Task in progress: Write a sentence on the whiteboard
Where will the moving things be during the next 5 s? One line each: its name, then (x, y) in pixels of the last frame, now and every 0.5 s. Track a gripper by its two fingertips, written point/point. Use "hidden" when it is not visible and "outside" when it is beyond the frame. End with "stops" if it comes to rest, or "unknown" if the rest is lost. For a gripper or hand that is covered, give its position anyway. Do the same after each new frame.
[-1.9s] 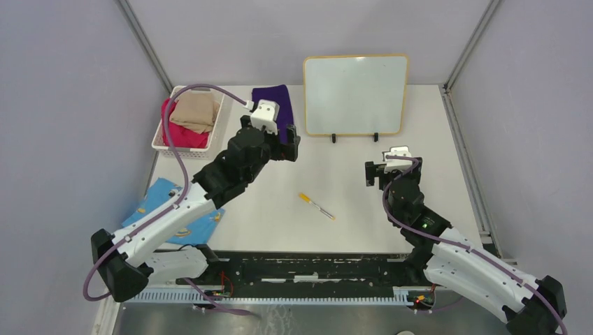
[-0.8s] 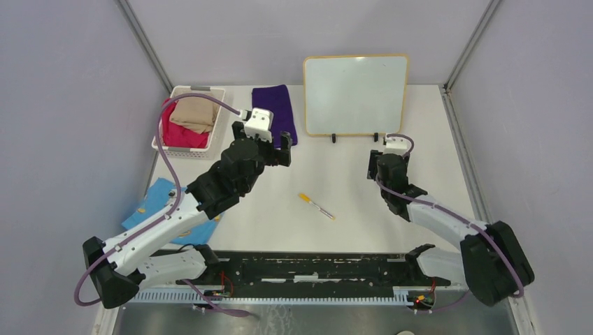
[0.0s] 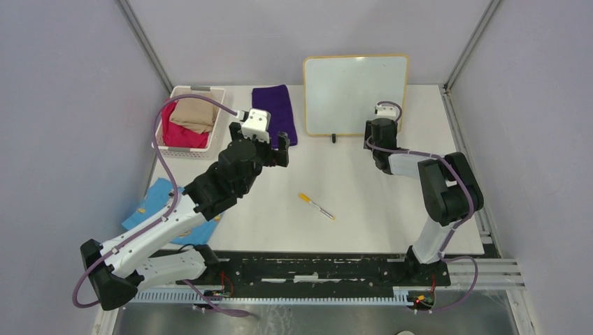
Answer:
yellow-framed whiteboard: (356, 95) (356, 95) (356, 95) (357, 99) (359, 106) (355, 118) (352, 130) (348, 141) stops
robot's right gripper: (372, 137)/(386, 138) (370, 135)/(381, 136) (372, 137)/(381, 137) (376, 137)/(378, 137) (374, 151)/(376, 151) (370, 176)/(372, 175) (365, 183)/(368, 183) (367, 186)/(369, 186) (360, 185)/(373, 184) (335, 205)/(345, 197) (320, 209)/(327, 199)

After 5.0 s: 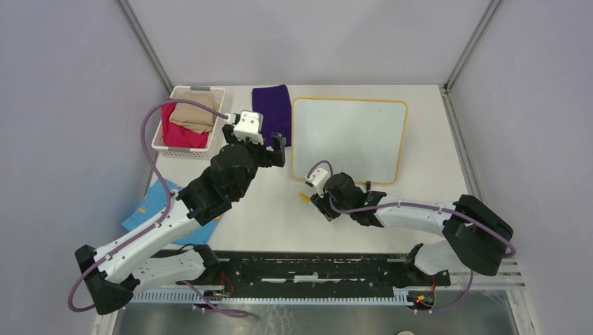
white marker pen: (320, 208) (320, 208) (321, 208) (330, 192) (332, 190) (334, 188) (335, 187) (333, 188) (327, 193) (321, 198) (319, 197)
yellow marker cap: (304, 197) (304, 197) (306, 197) (318, 174) (323, 172) (327, 169) (330, 167) (328, 166) (322, 170) (316, 176) (311, 178)
robot's left gripper: (253, 133)/(284, 137) (254, 133)/(284, 138) (254, 133)/(284, 138) (257, 134)/(286, 139) (300, 143)/(317, 159) (329, 160)/(337, 176) (334, 165)/(337, 175) (334, 167)/(334, 168) (330, 173)/(330, 174) (323, 179)/(323, 180) (318, 179)/(318, 179)
robot's right gripper: (320, 209)/(327, 200) (321, 214)/(326, 207) (325, 211)/(325, 211) (332, 196)/(332, 196) (337, 190)/(337, 190) (336, 191)/(336, 191) (334, 192)/(334, 192) (332, 196)/(334, 190) (321, 199)/(326, 181) (315, 196)/(317, 187) (315, 195)/(315, 195)

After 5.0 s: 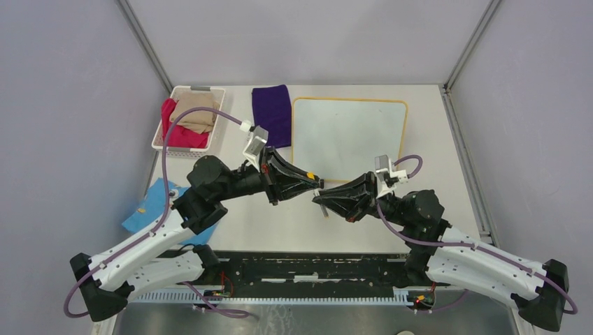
white marker pen: (319, 197) (317, 196) (316, 195) (316, 194) (323, 205) (344, 189) (353, 187) (354, 191) stops
yellow marker cap: (311, 178) (309, 175) (308, 174) (308, 174) (306, 172) (282, 161) (273, 175) (272, 188) (273, 193) stops
robot's left gripper: (318, 179)/(318, 180) (316, 179)/(316, 180) (314, 175)/(315, 176) (314, 175)/(314, 176) (313, 174)/(313, 174) (287, 150)/(288, 150) (268, 181)/(269, 181) (271, 194)/(272, 194) (273, 195)/(275, 195) (272, 194)/(279, 193) (271, 193)/(281, 193)
robot's right gripper: (315, 195)/(315, 195) (314, 197)/(314, 196) (311, 202)/(313, 185) (306, 191)/(306, 191) (314, 201)/(314, 201) (336, 184)/(337, 184) (350, 187)/(350, 187) stops

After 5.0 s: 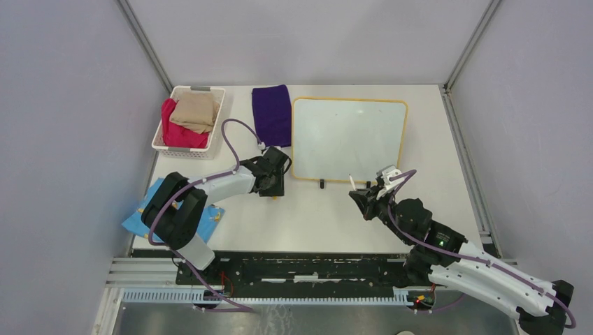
white marker pen: (356, 192) (356, 194) (350, 195) (333, 199) (325, 200) (324, 200) (323, 198) (321, 183) (318, 166) (315, 162) (310, 160)
robot's left gripper: (272, 193)/(280, 193) (261, 192)/(282, 190) (279, 157)/(297, 164) (310, 169)/(315, 188) (318, 180)/(320, 197) (321, 187)/(321, 194) (322, 189)/(322, 189) (308, 165)/(308, 165) (300, 151)/(300, 151) (297, 150)/(297, 150) (290, 148)/(290, 148)
robot's right gripper: (352, 191)/(352, 191) (353, 192)/(353, 192) (343, 192)/(343, 192) (321, 198)/(321, 198) (313, 198)/(313, 198) (313, 196)/(313, 196) (314, 197)/(315, 194) (321, 190)/(327, 172) (318, 173)/(322, 161) (315, 160)/(317, 153) (308, 157)/(309, 154)

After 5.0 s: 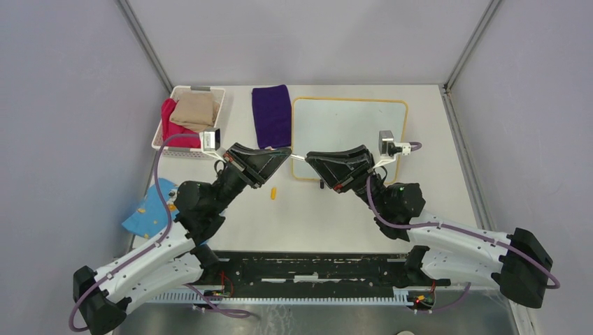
white marker pen: (309, 160) (309, 163) (309, 166) (309, 165) (309, 164) (310, 163) (311, 163) (311, 164) (314, 157) (355, 156) (363, 171)
robot's left gripper: (289, 148)/(289, 148) (288, 149)/(288, 149) (290, 153)/(290, 154) (288, 151)/(288, 151) (289, 151)/(289, 151) (290, 151)/(290, 151) (291, 151)/(291, 151) (291, 152)/(291, 152) (283, 154)/(289, 158) (255, 152)/(276, 159) (266, 157)/(289, 165)
robot's right gripper: (308, 157)/(308, 154) (307, 157)/(307, 155) (307, 163)/(307, 161) (309, 165)/(309, 156) (301, 162)/(301, 157) (304, 163)/(305, 158) (302, 162)/(303, 157) (302, 161)/(303, 159) (319, 157)/(320, 155) (356, 152)/(359, 151) (361, 169)/(363, 168)

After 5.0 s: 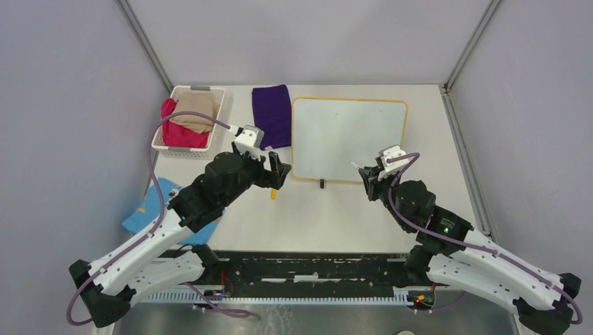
yellow-framed whiteboard: (348, 141) (348, 141) (348, 141) (348, 141) (348, 141) (346, 143) (342, 149) (339, 155) stops
white marker pen: (363, 172) (359, 171) (365, 163) (379, 161) (380, 162) (379, 162) (378, 163) (376, 164) (375, 165) (371, 164) (368, 164)
robot's left gripper: (266, 157)/(289, 165) (280, 161)/(301, 169) (304, 185)/(321, 191) (314, 185)/(326, 189) (321, 181)/(326, 183) (320, 182)/(324, 183) (314, 192)/(317, 193) (313, 197)/(316, 198) (300, 196)/(320, 199) (270, 156)/(301, 157) (237, 130)/(268, 132)
robot's right gripper: (361, 169)/(363, 168) (354, 165)/(356, 164) (365, 160)/(368, 159) (378, 161)/(381, 160) (378, 161)/(381, 160) (378, 161)/(381, 161) (376, 162)/(379, 161) (376, 163)/(378, 162) (375, 165)/(377, 164) (370, 163)/(372, 162) (366, 163)/(368, 162)

